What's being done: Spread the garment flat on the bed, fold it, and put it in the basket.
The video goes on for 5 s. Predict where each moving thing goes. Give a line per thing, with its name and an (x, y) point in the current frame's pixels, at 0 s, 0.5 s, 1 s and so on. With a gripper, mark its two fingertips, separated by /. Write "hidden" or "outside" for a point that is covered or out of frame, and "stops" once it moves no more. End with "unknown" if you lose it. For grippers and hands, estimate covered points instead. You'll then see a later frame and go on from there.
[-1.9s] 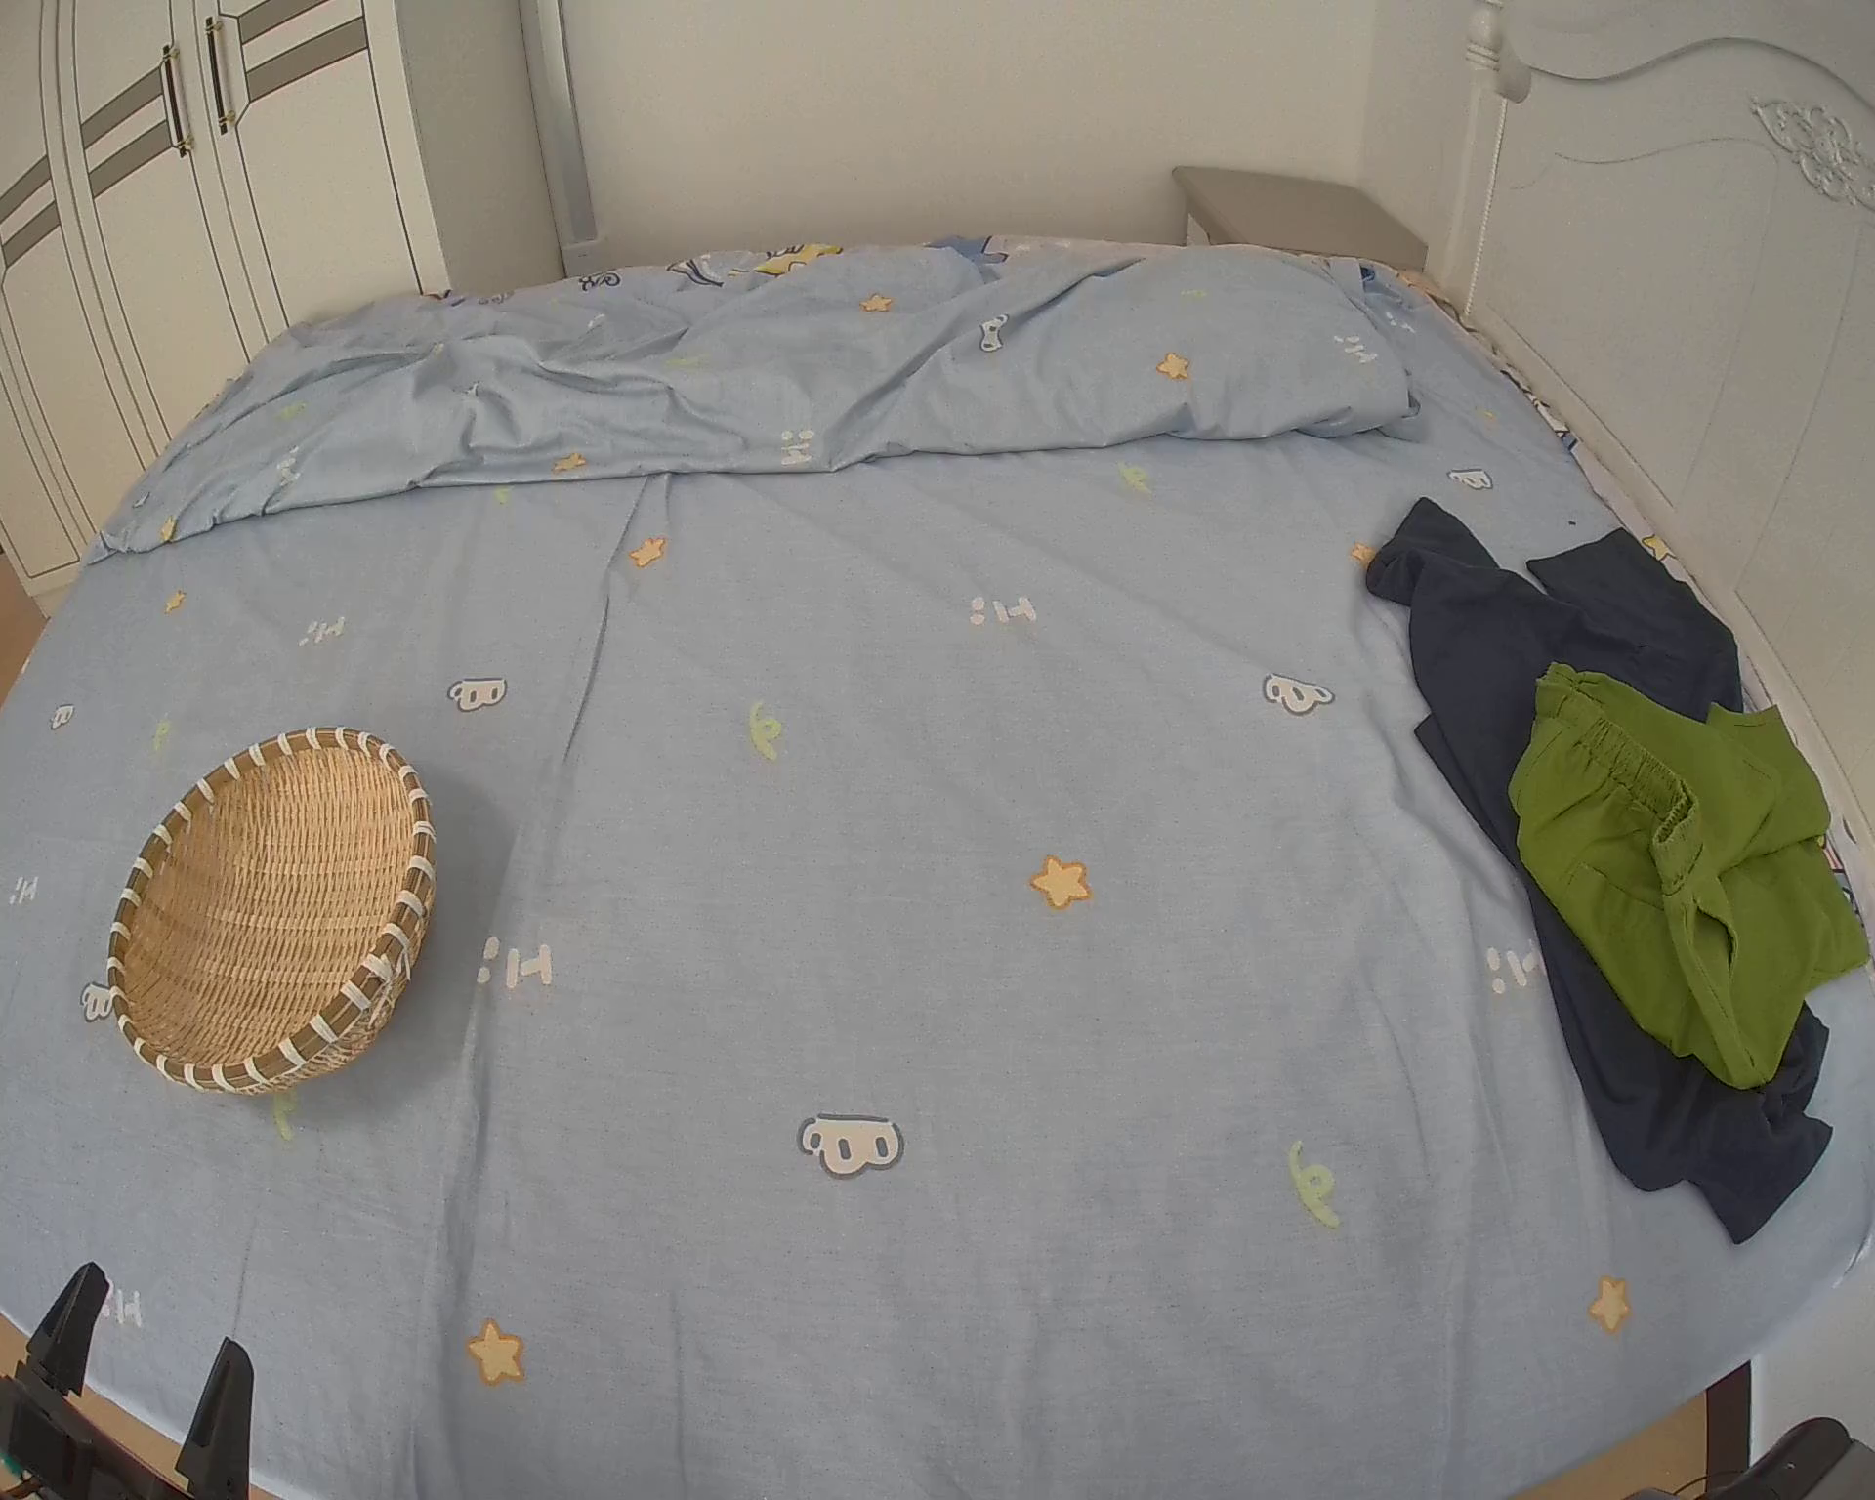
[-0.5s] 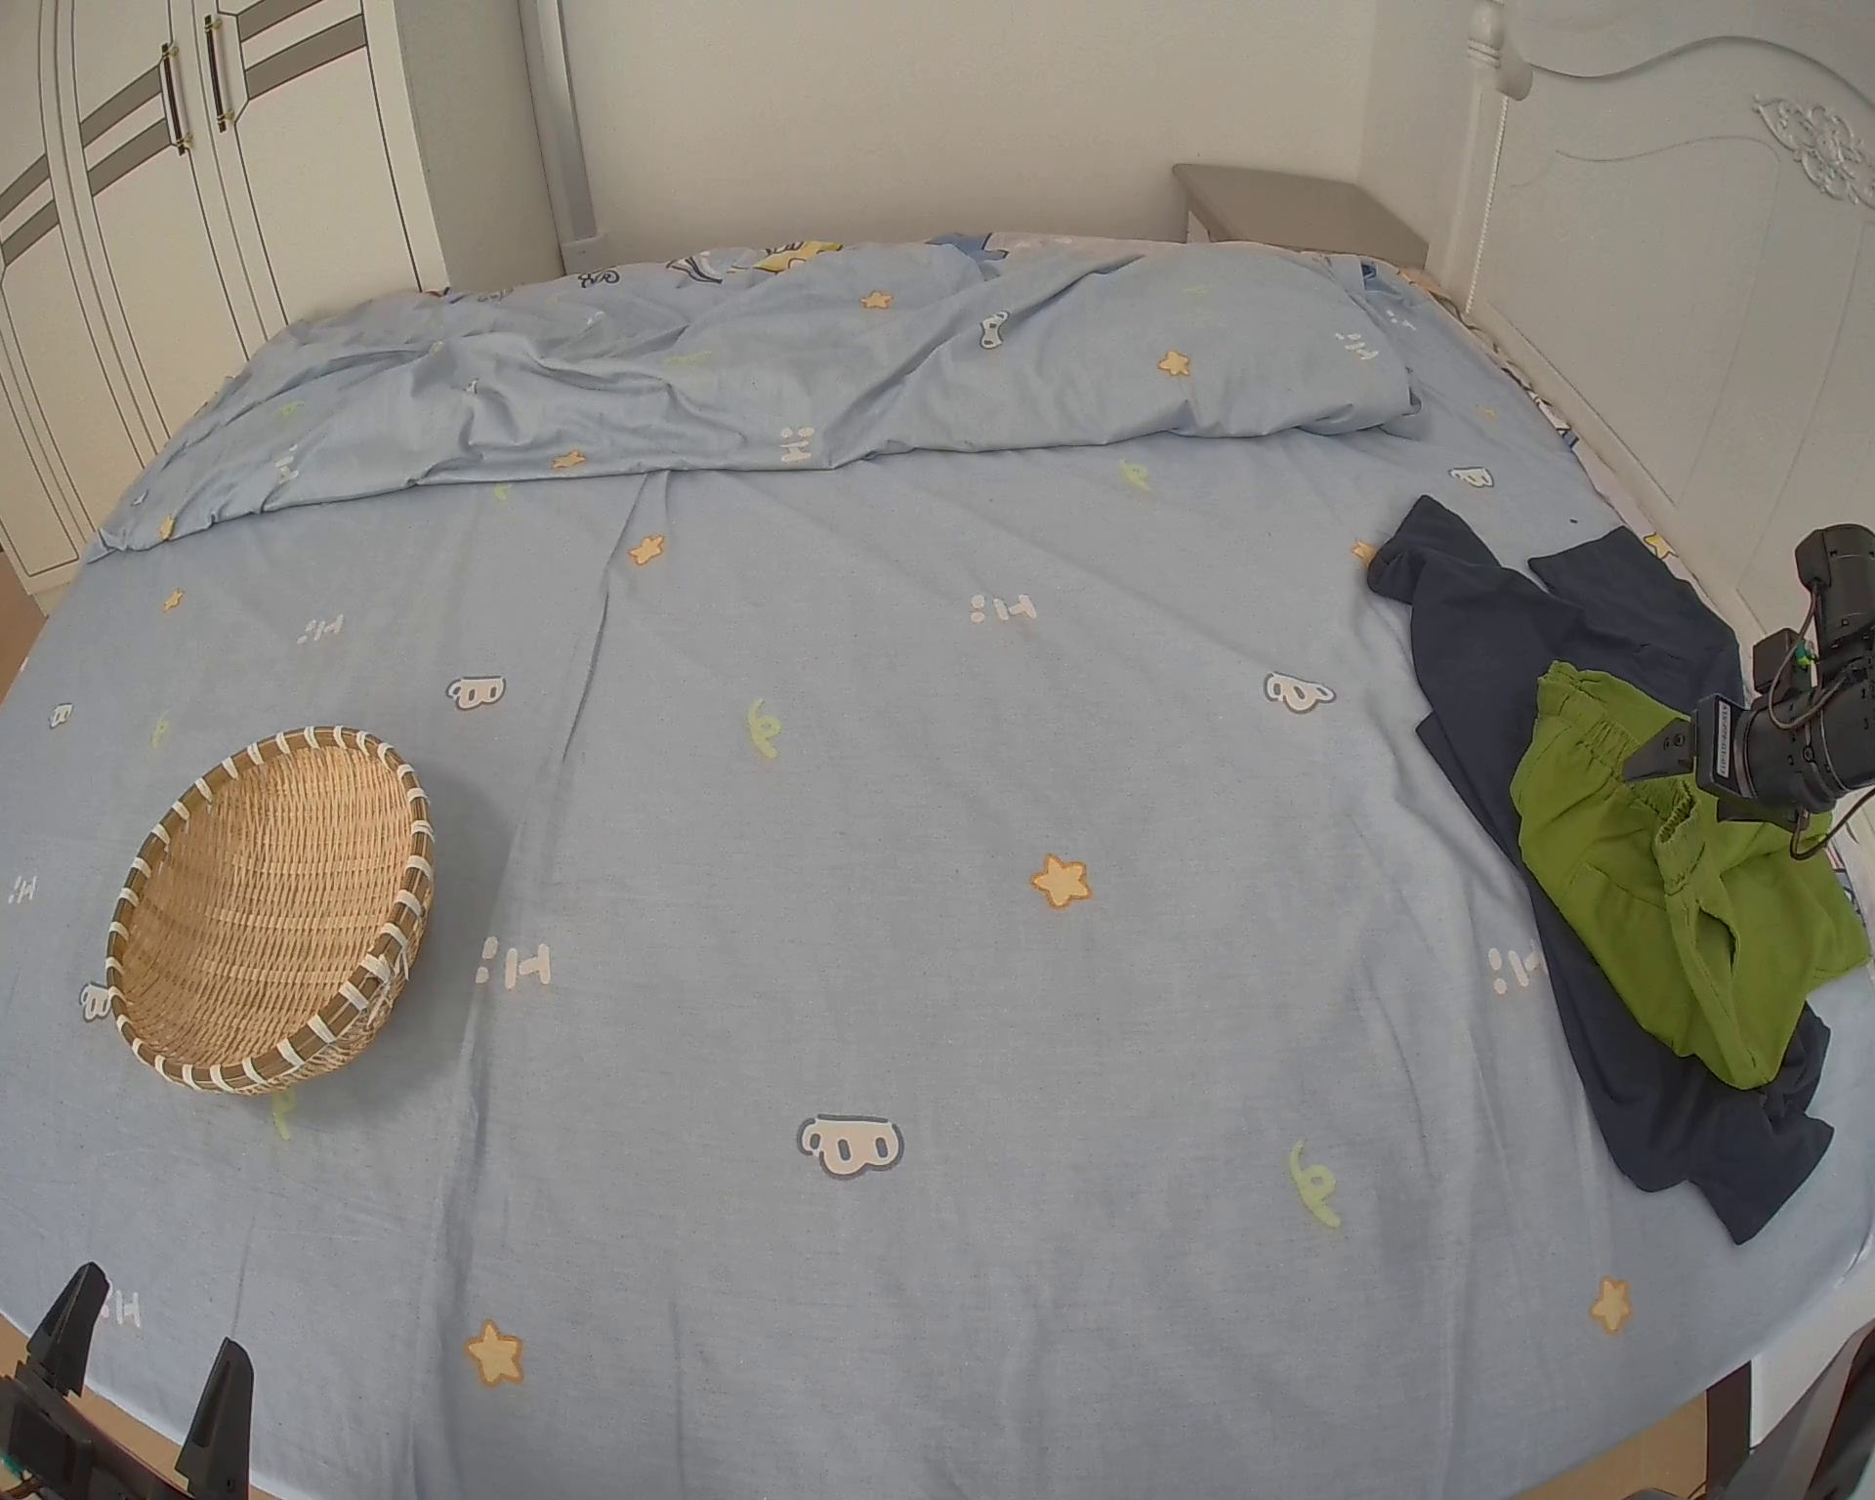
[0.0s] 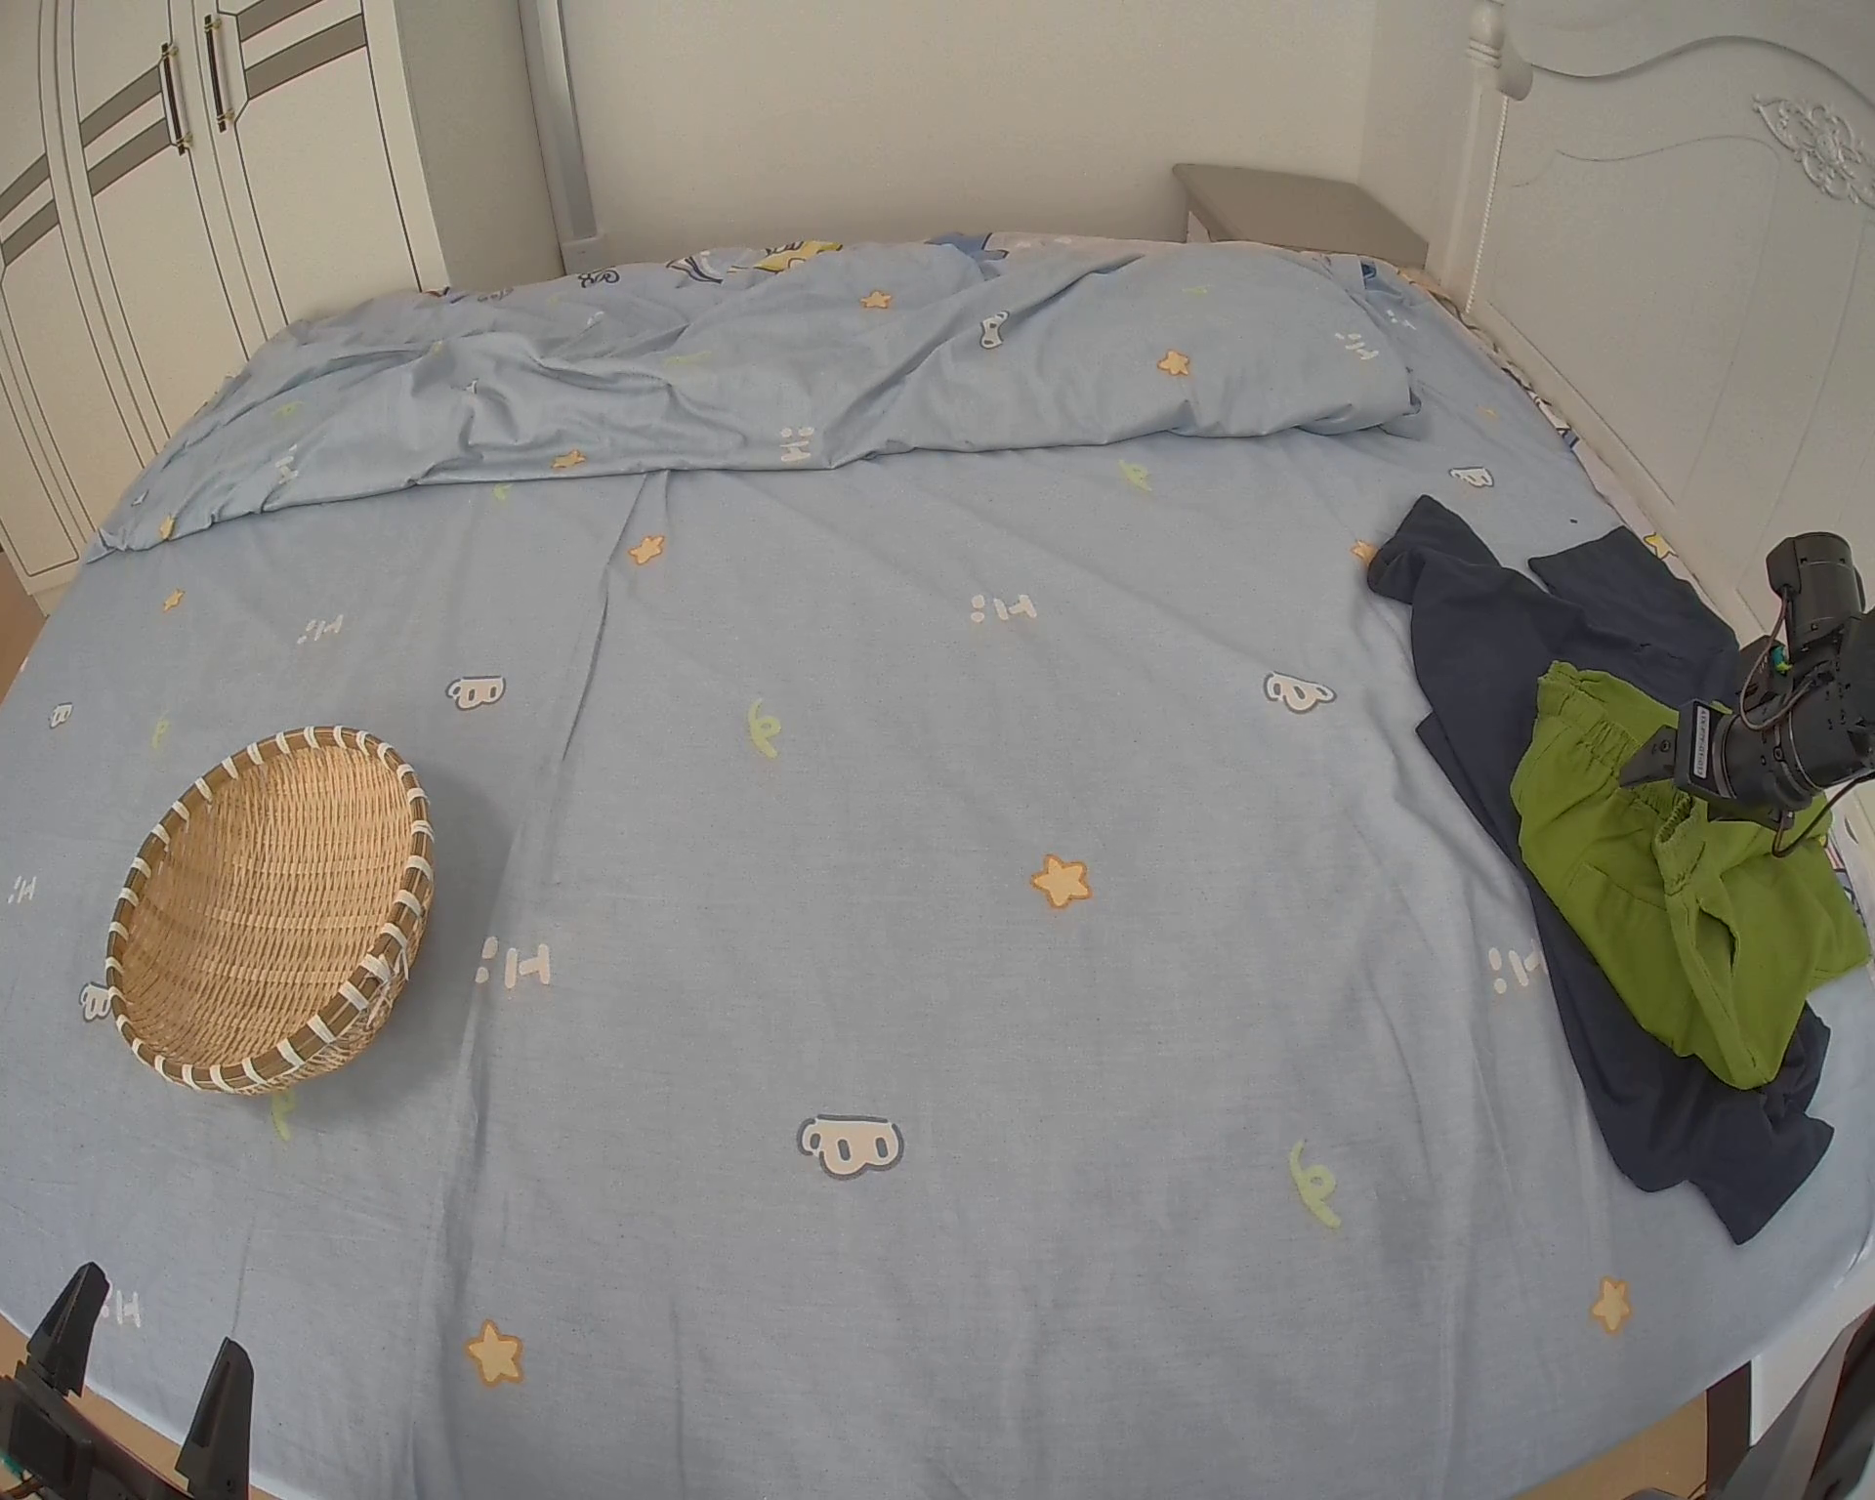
green drawstring shorts: (1682, 864) (1679, 867) (1687, 829) (1533, 821) (1309, 932) (1155, 1036) (1125, 1055) stops
robot's left gripper: (92, 1258)/(225, 1337) (92, 1258)/(225, 1337) (92, 1258)/(225, 1337) (92, 1258)/(225, 1337) (92, 1258)/(225, 1337) (91, 1258)/(224, 1336) (92, 1258)/(225, 1337) (90, 1256)/(227, 1339) (41, 1147)/(110, 1264) (410, 1151)/(455, 1178) (656, 1245)/(730, 1251)
robot's right gripper: (1620, 784)/(1703, 814) (1649, 809)/(1658, 812) (1623, 721)/(1632, 727) (1453, 605)/(1464, 615) (984, 664)/(1006, 672) (752, 924)/(854, 930) (763, 967)/(972, 973) (1215, 945)/(1343, 987) (1413, 922)/(1490, 984) (1423, 928)/(1492, 987) (1415, 971)/(1487, 1017)

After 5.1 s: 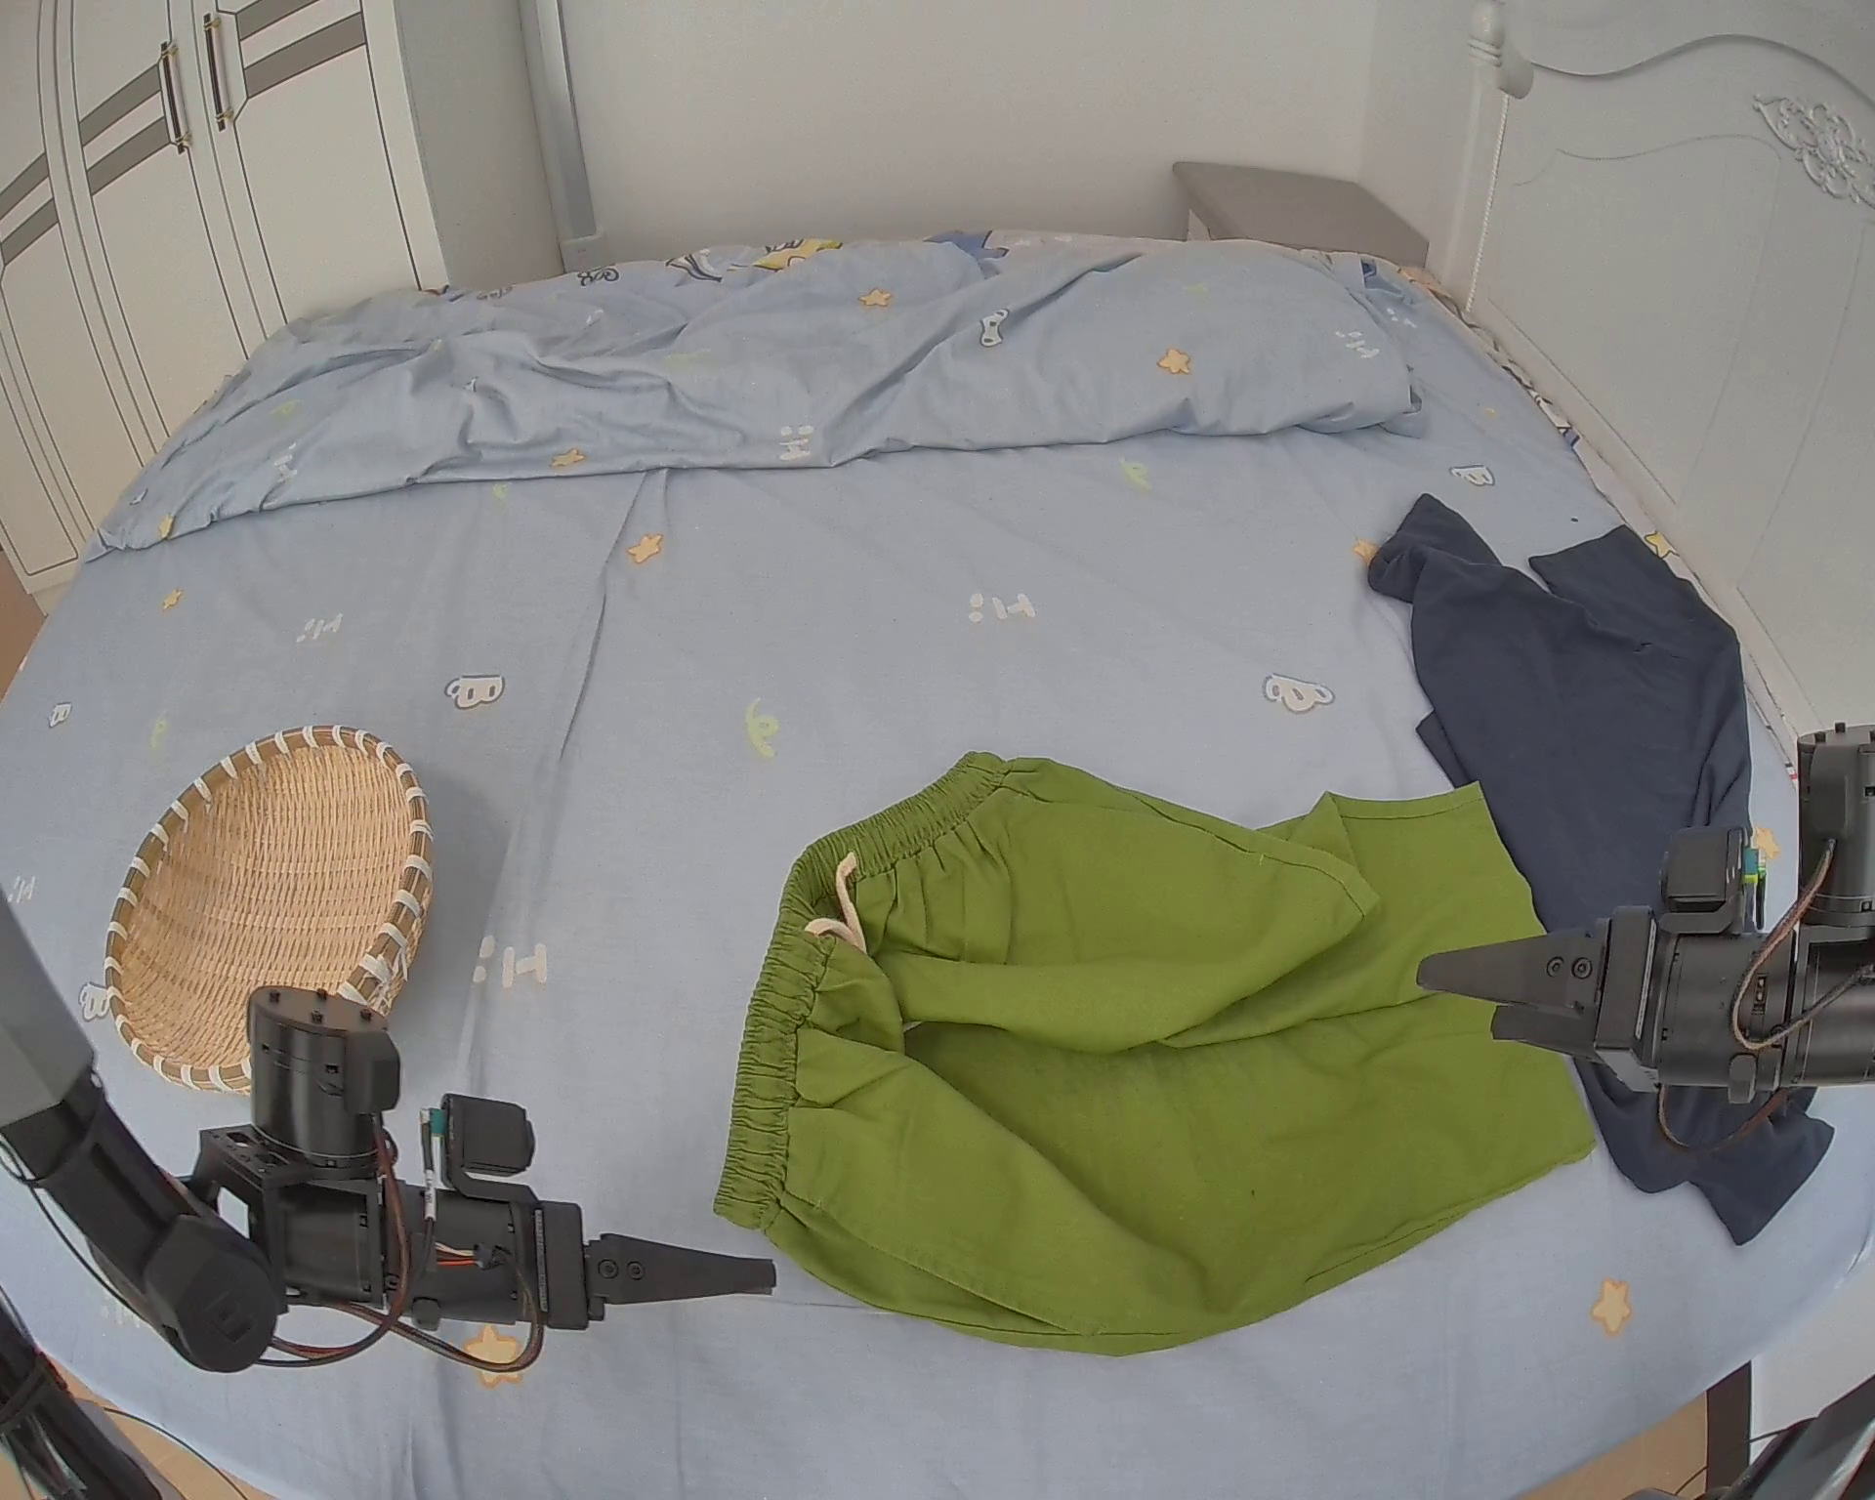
green drawstring shorts: (1125, 1055) (1125, 1055) (1125, 1055) (1092, 1056) (1051, 1057) (996, 1078) stops
robot's left gripper: (683, 1259)/(757, 1263) (739, 1213)/(807, 1196) (759, 1197)/(795, 1183) (749, 1206)/(755, 1203) (606, 1261)/(611, 1255) (528, 1273)/(534, 1268) stops
robot's right gripper: (1413, 977)/(1485, 1022) (1410, 984)/(1483, 1027) (1405, 988)/(1479, 1032) (1404, 989)/(1478, 1033) (1415, 1047)/(1492, 1089) (1412, 1249)/(1498, 1268) (1371, 1238)/(1449, 1260) (1347, 1249)/(1416, 1276) (1352, 1255)/(1419, 1286) (1401, 1285)/(1407, 1287) (1424, 1262)/(1429, 1264)

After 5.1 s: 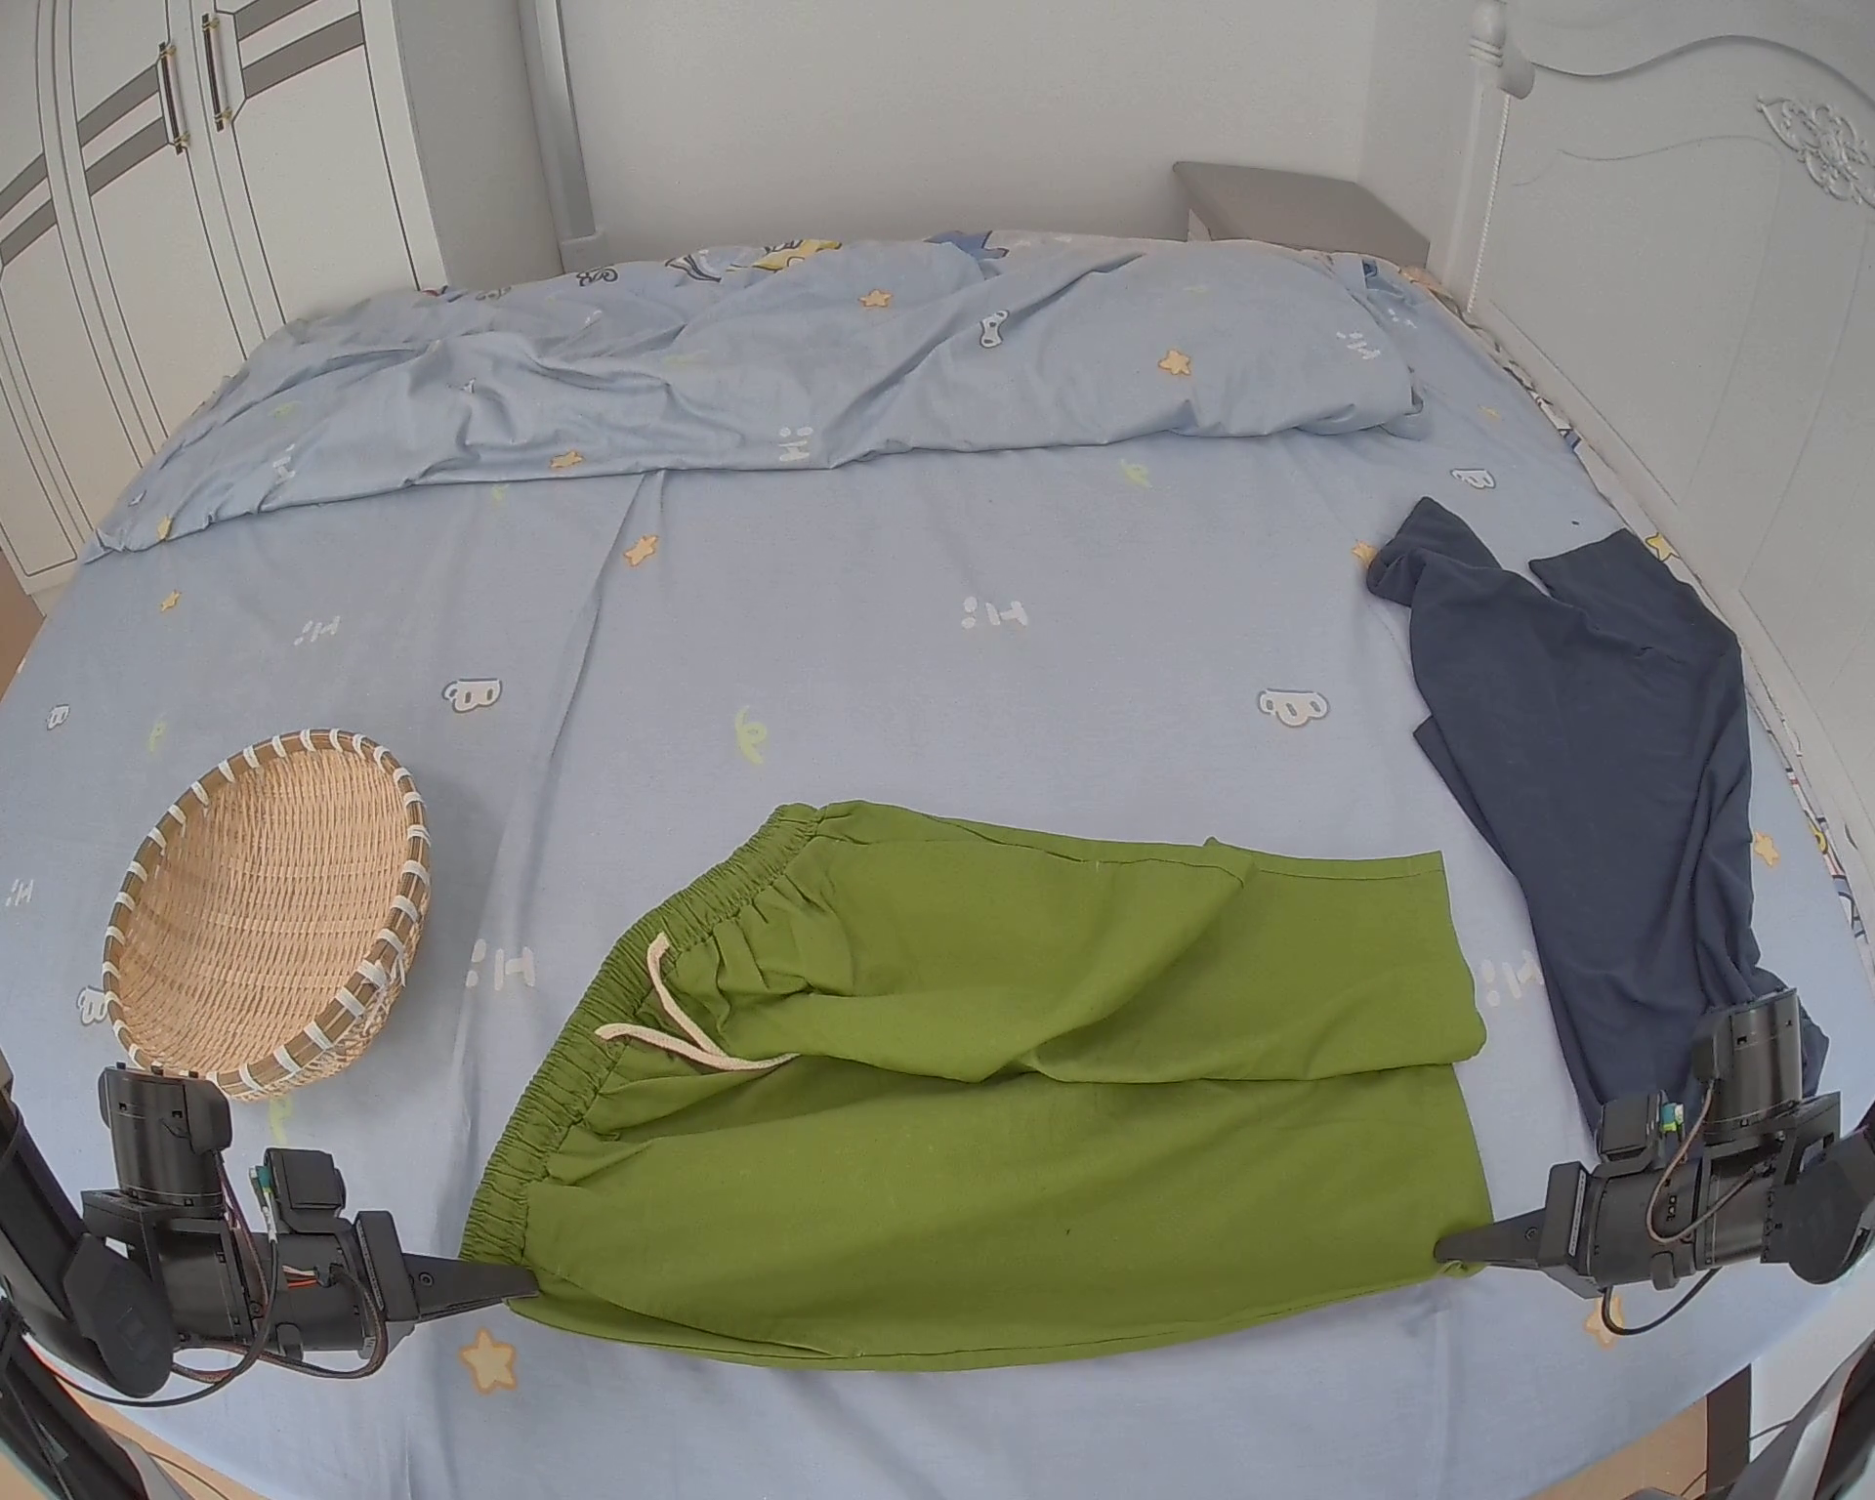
green drawstring shorts: (990, 1087) (990, 1141) (987, 1195) stops
robot's left gripper: (514, 1273)/(520, 1268) (519, 1365)/(525, 1360) (503, 1433)/(512, 1432) (498, 1449)/(530, 1447) (455, 1410)/(529, 1395) (384, 1022)/(451, 969) (511, 758)/(588, 688) (635, 847)/(724, 792) (687, 910)/(779, 861) (736, 907)/(744, 902) (703, 881)/(712, 875)
robot's right gripper: (1432, 1249)/(1437, 1252) (1450, 1280)/(1455, 1282) (1462, 1361)/(1468, 1361) (1448, 1362)/(1477, 1365) (1449, 1317)/(1521, 1320) (1540, 1031)/(1602, 1029) (1506, 762)/(1574, 767) (1446, 791)/(1519, 796) (1433, 806)/(1506, 810) (1432, 809)/(1505, 813) (1424, 827)/(1498, 834)

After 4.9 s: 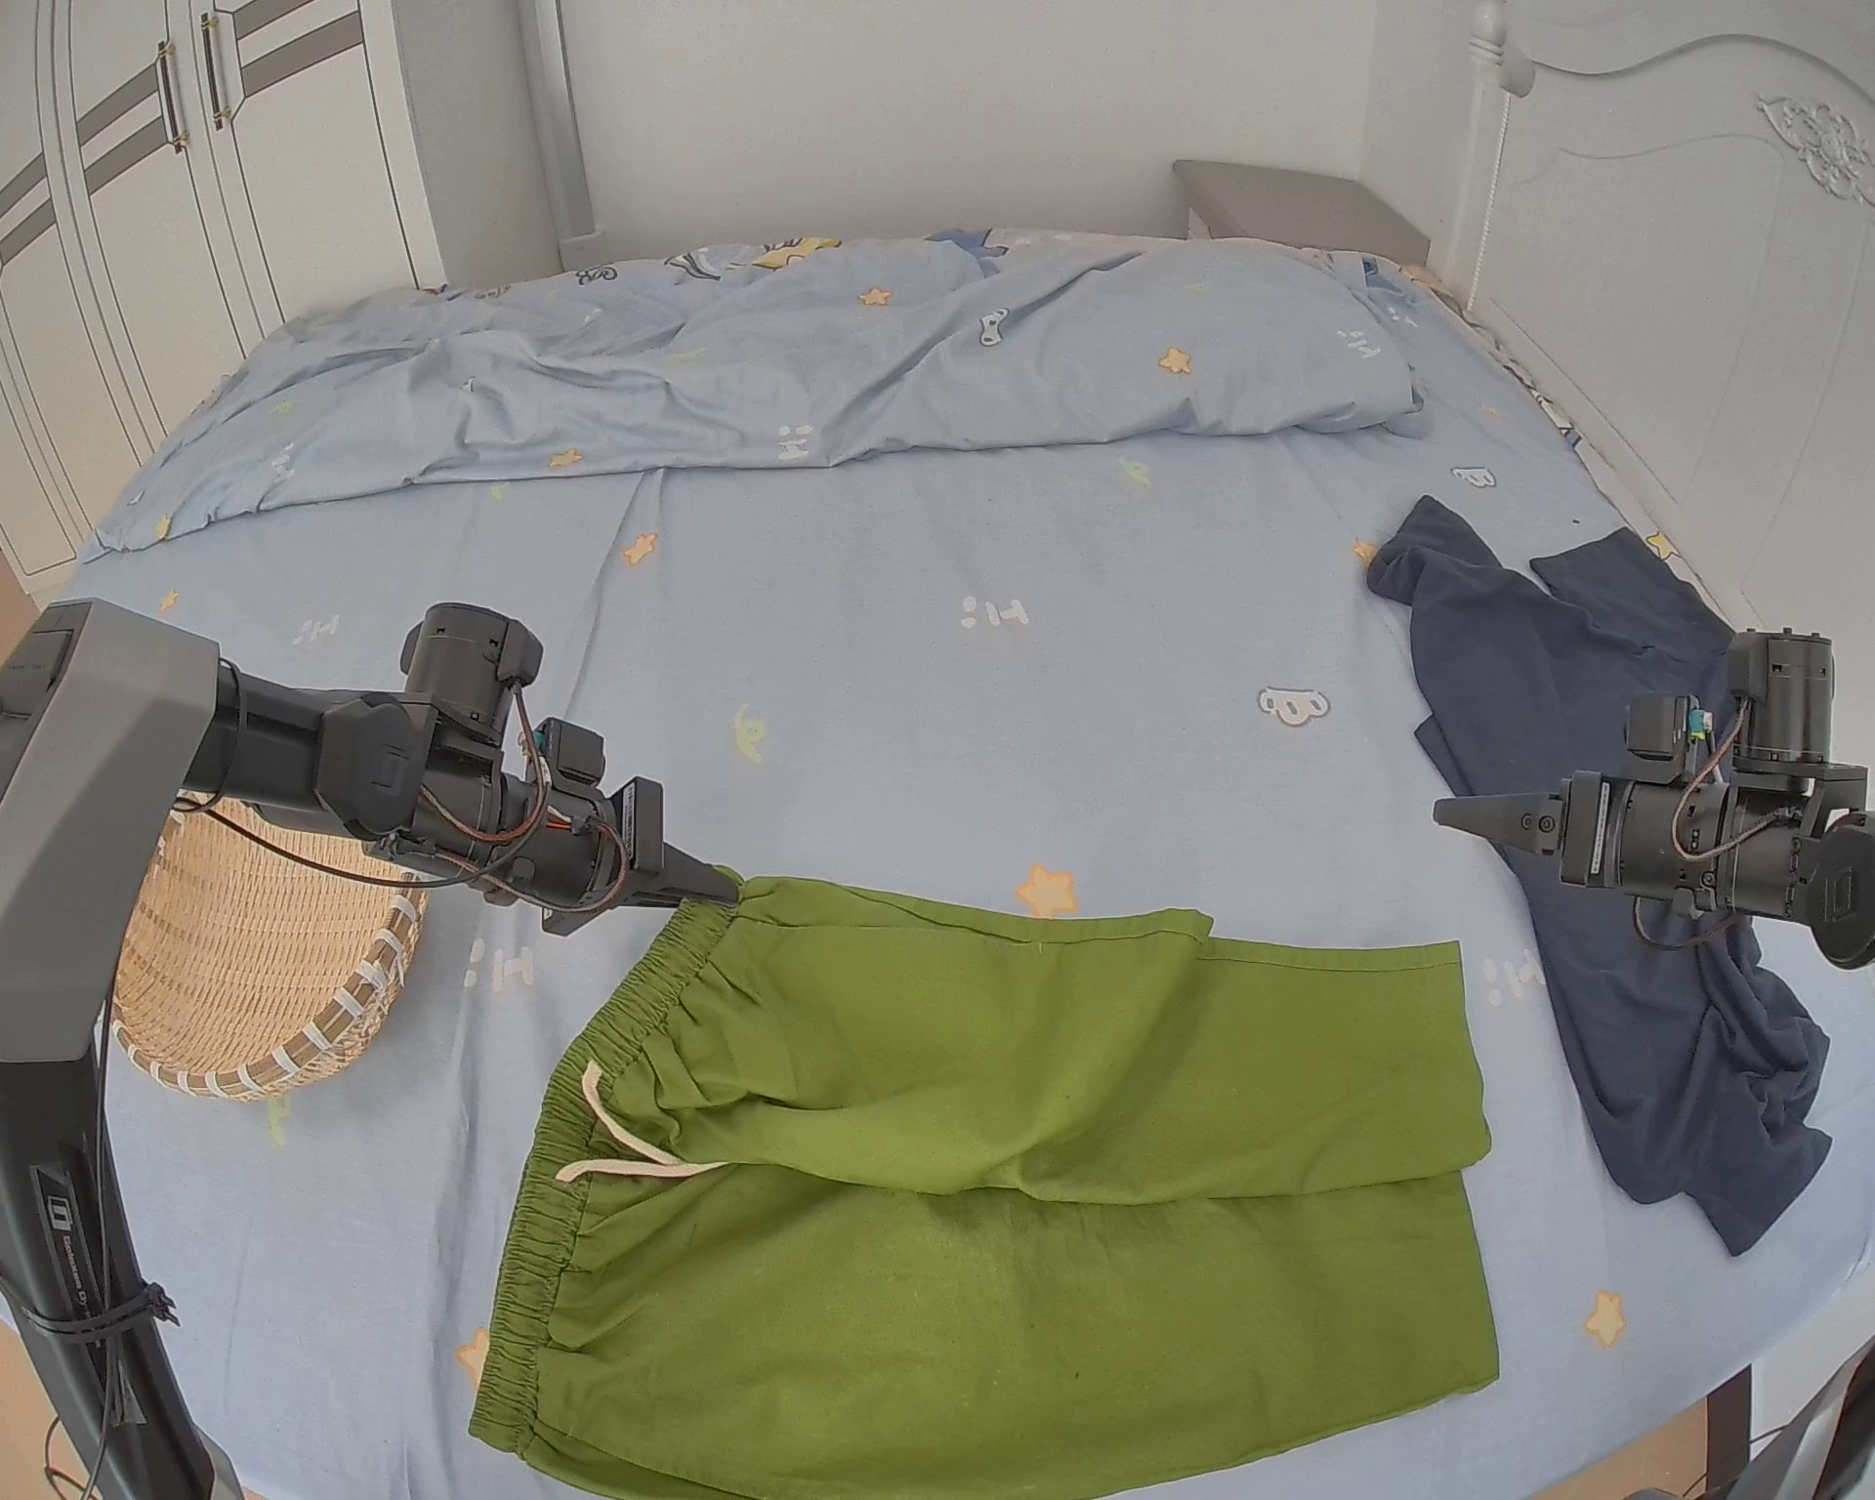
green drawstring shorts: (987, 1195) (979, 1186) (976, 1184) (976, 1184) (981, 1169) (994, 1133) (996, 1084) (990, 1046) (987, 1022) (981, 1017) (981, 1034)
robot's left gripper: (714, 888)/(723, 883) (684, 867)/(693, 861) (680, 858)/(689, 853) (679, 858)/(688, 853) (678, 859)/(687, 854) (619, 820)/(628, 814) (542, 754)/(550, 748) (521, 711)/(529, 705) stops
robot's right gripper: (1430, 816)/(1504, 822) (1417, 865)/(1491, 875) (1386, 944)/(1460, 943) (1400, 957)/(1423, 956) (1408, 949)/(1414, 948) (1439, 795)/(1445, 796) (1405, 635)/(1411, 636) (1340, 587)/(1347, 588) (1310, 550)/(1317, 551) (1289, 560)/(1296, 560) (1277, 591)/(1284, 591)

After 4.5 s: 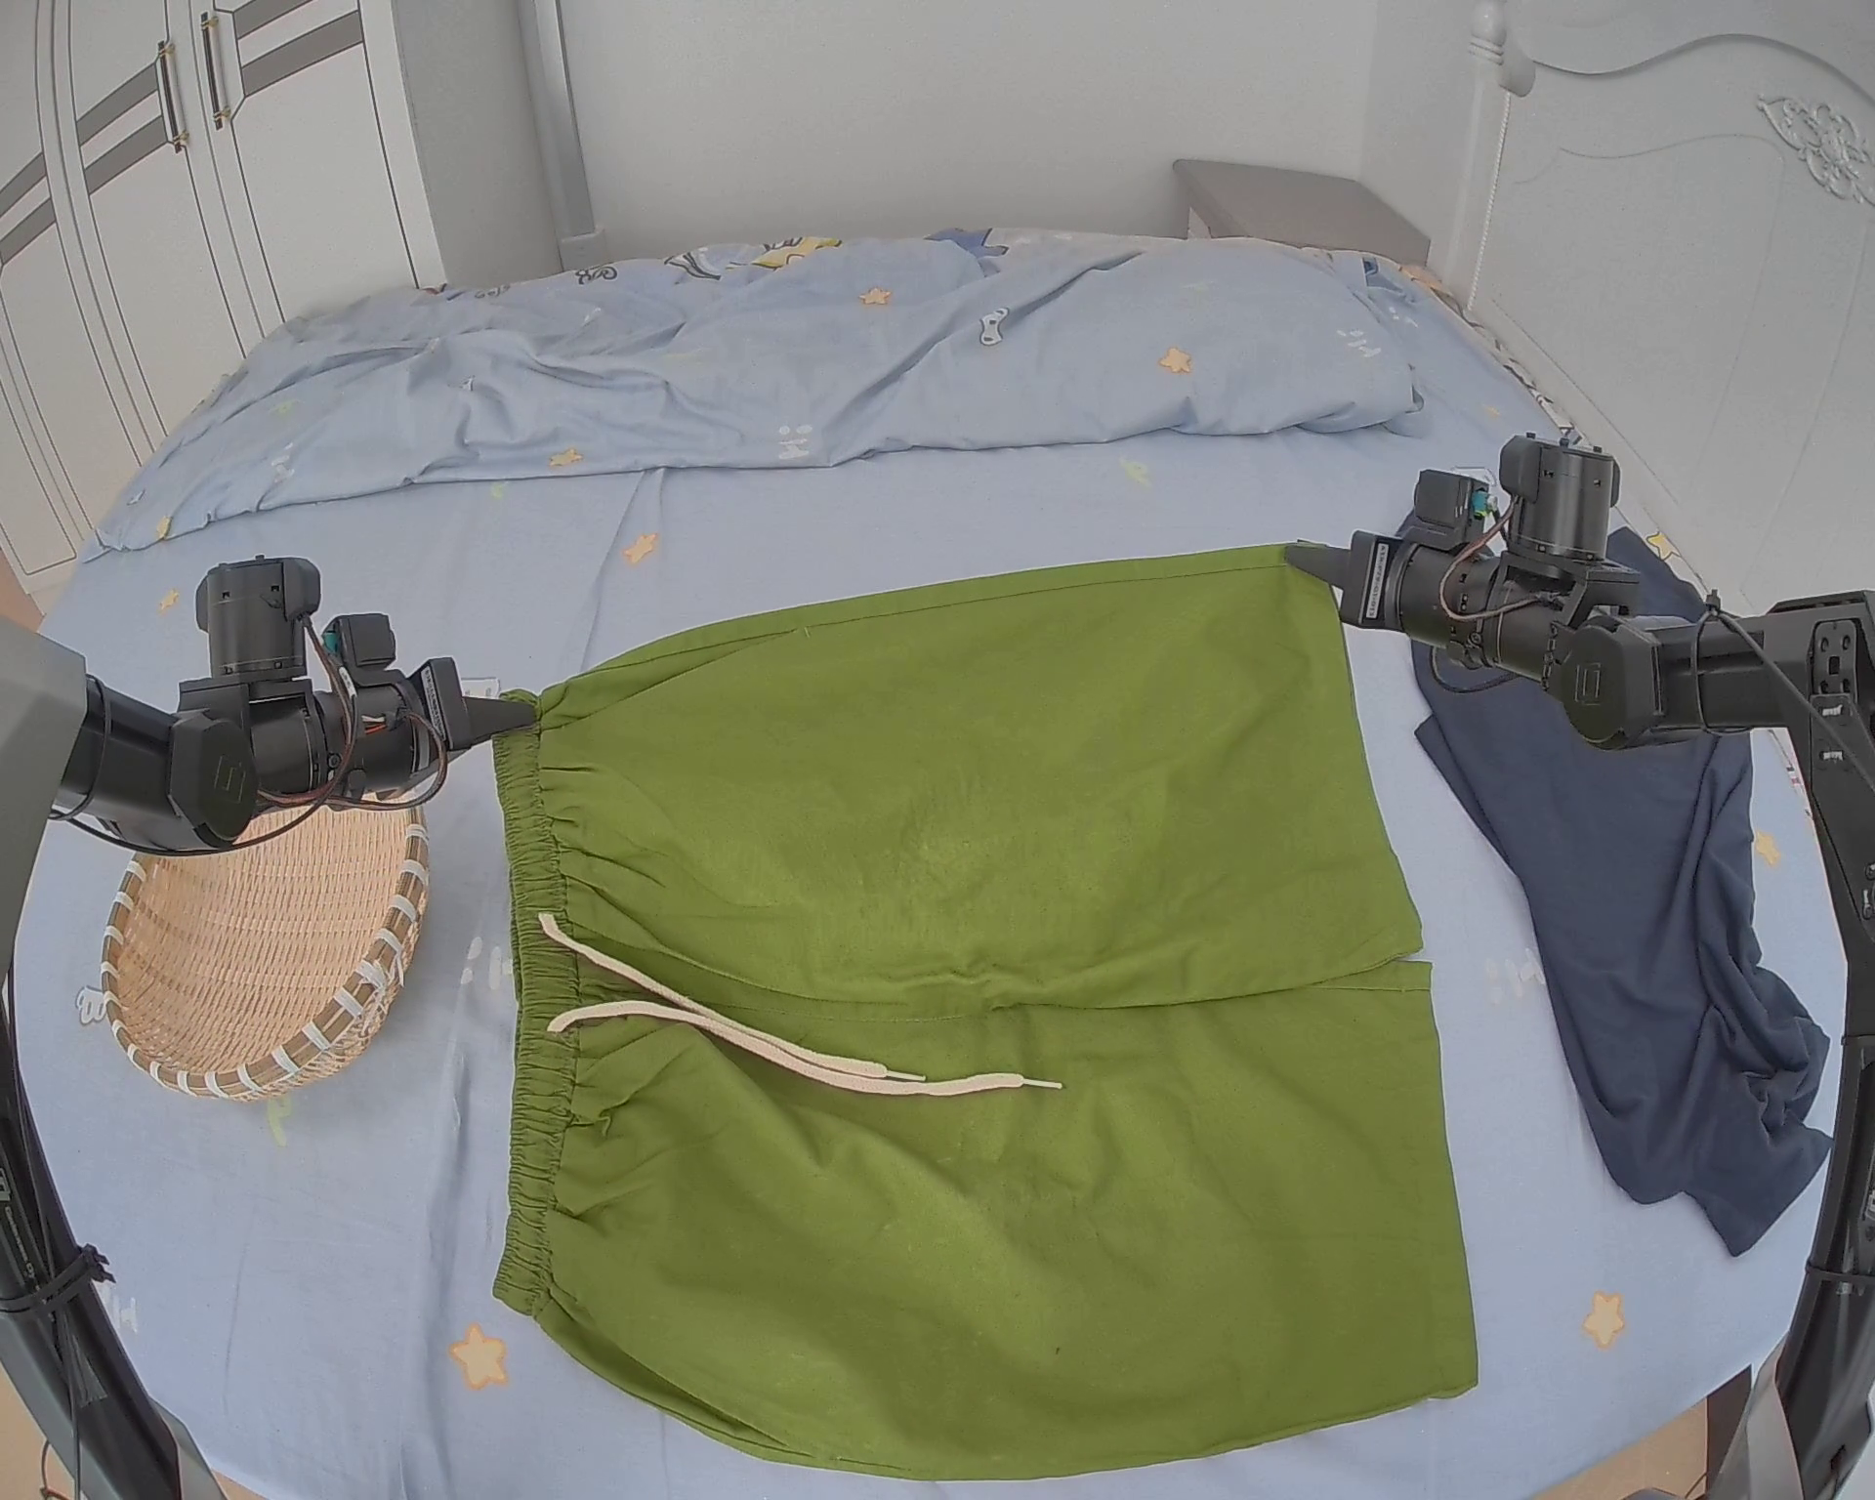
green drawstring shorts: (981, 1017) (981, 1034) (981, 1052) (981, 1066) stops
robot's left gripper: (510, 713)/(517, 708) (522, 720)/(529, 715) (498, 734)/(572, 691) (491, 721)/(567, 658) (483, 1010)/(555, 940) (483, 1249)/(542, 1198) (479, 1293)/(546, 1271) (508, 1276)/(575, 1261) (535, 1286)/(542, 1285) (500, 1311)/(506, 1309) (494, 1306)/(501, 1305)
robot's right gripper: (1289, 560)/(1296, 560) (1277, 591)/(1284, 591) (1226, 603)/(1311, 608) (1270, 621)/(1358, 643) (1355, 866)/(1443, 893) (1393, 1178)/(1467, 1179) (1414, 1237)/(1482, 1231) (1419, 1233)/(1486, 1226) (1419, 1239)/(1487, 1233) (1378, 1329)/(1459, 1319) (1348, 1387)/(1436, 1377)

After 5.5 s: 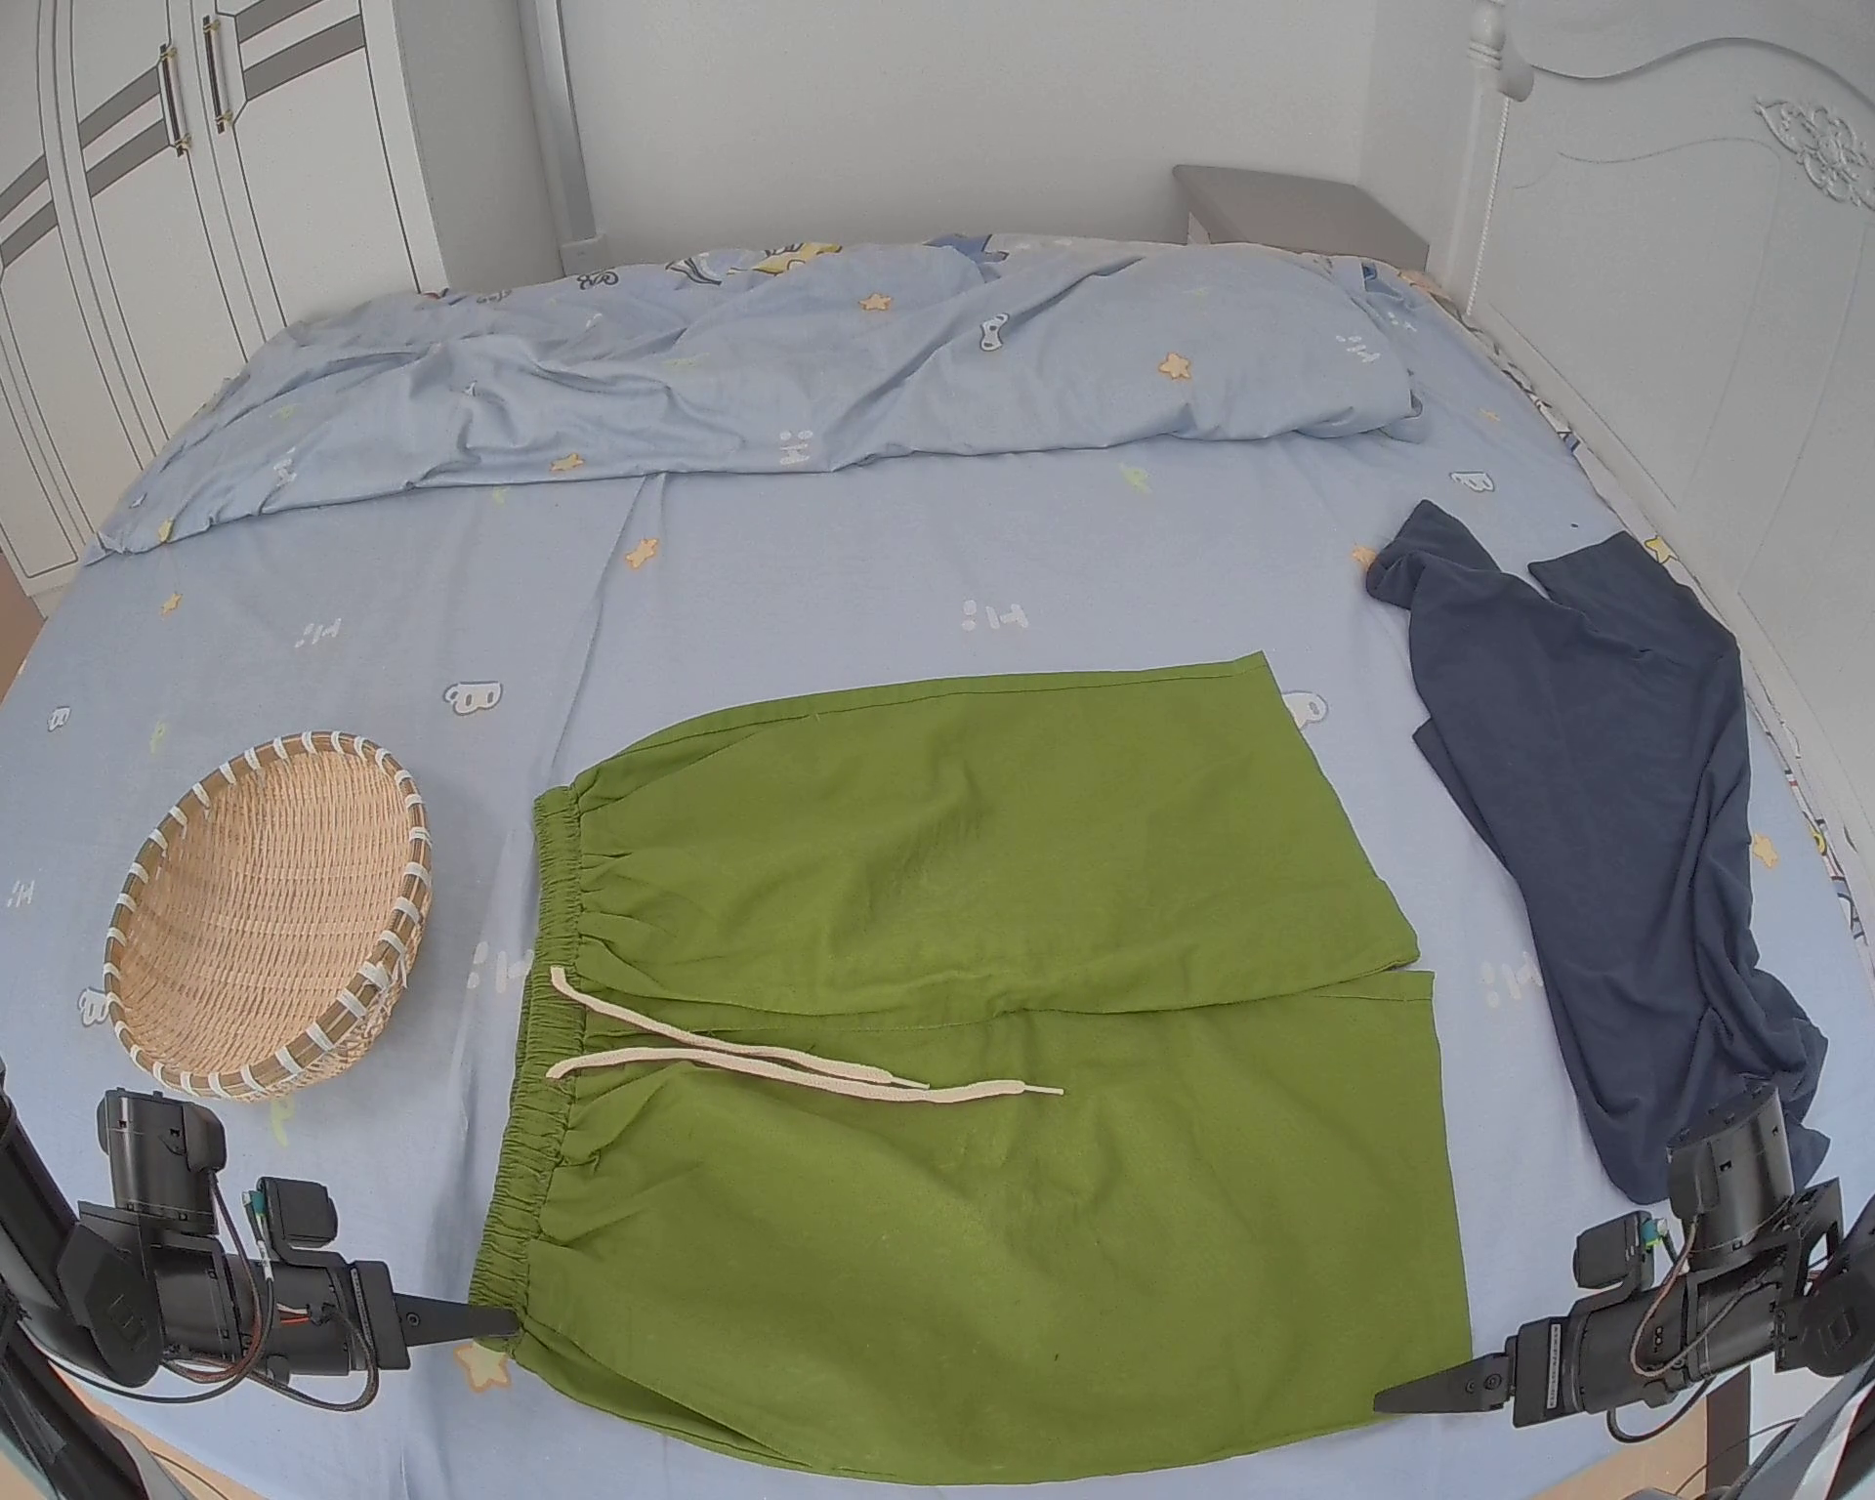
green drawstring shorts: (976, 1075) (976, 1077) (976, 1078) (977, 1078) (979, 1078) (977, 1099) (976, 1119) (976, 1039) (997, 943) (995, 888) (986, 869)
robot's left gripper: (496, 1311)/(503, 1310) (503, 1323)/(509, 1322) (505, 1326)/(512, 1325) (506, 1327)/(513, 1327) (504, 1326)/(510, 1325) (497, 1371)/(504, 1371) (477, 1395)/(485, 1396) (437, 1257)/(443, 1250) (401, 1022)/(407, 1010) (432, 890)/(438, 876) (452, 831)/(458, 818)
robot's right gripper: (1368, 1406)/(1458, 1393) (1365, 1398)/(1445, 1388) (1367, 1402)/(1446, 1394) (1362, 1406)/(1430, 1402) (1403, 1397)/(1411, 1397) (1420, 1441)/(1427, 1440) (1432, 1440)/(1441, 1437) (1479, 1258)/(1486, 1258) (1505, 877)/(1512, 882) (1417, 658)/(1425, 665) (1364, 607)/(1372, 614)

